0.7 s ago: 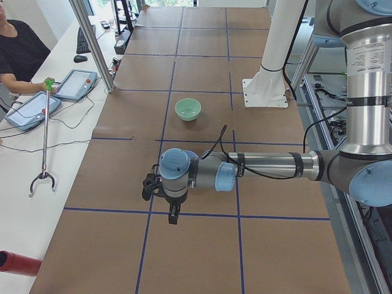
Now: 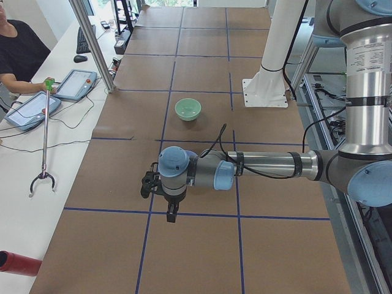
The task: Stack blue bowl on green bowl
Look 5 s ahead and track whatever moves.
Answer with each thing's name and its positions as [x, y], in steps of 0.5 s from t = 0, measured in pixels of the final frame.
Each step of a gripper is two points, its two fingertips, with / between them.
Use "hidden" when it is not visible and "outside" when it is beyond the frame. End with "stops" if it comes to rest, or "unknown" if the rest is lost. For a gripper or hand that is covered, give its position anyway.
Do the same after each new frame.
blue bowl: [185, 167] [185, 167] [185, 167] [185, 167] [185, 167] [185, 167] [185, 167] [187, 159] [186, 139] [182, 114] [185, 97]
black robot gripper: [171, 222]/[171, 218] [169, 201]/[170, 197] [169, 186]/[170, 182] [173, 187]/[175, 181] [178, 187]/[179, 181] [181, 186]/[181, 179] [182, 183]/[183, 178] [183, 175]/[184, 171] [182, 153]/[183, 150] [179, 127]/[180, 124] [187, 109]/[187, 107]

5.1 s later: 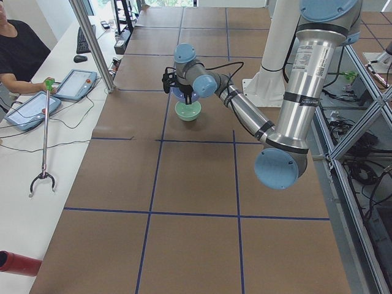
blue bowl: [186, 92] [186, 96] [186, 99] [186, 101] [187, 104] [188, 106] hidden hidden hidden [188, 107] [188, 107]
black robot gripper: [189, 104]/[189, 102] [187, 107]/[187, 105] [187, 109]/[187, 107] [187, 111]/[187, 108] [187, 112]/[187, 108] [186, 113]/[186, 108] [175, 125]/[175, 120] [154, 145]/[156, 142] [159, 178]/[161, 175] [168, 213]/[170, 210] [170, 219]/[172, 216]

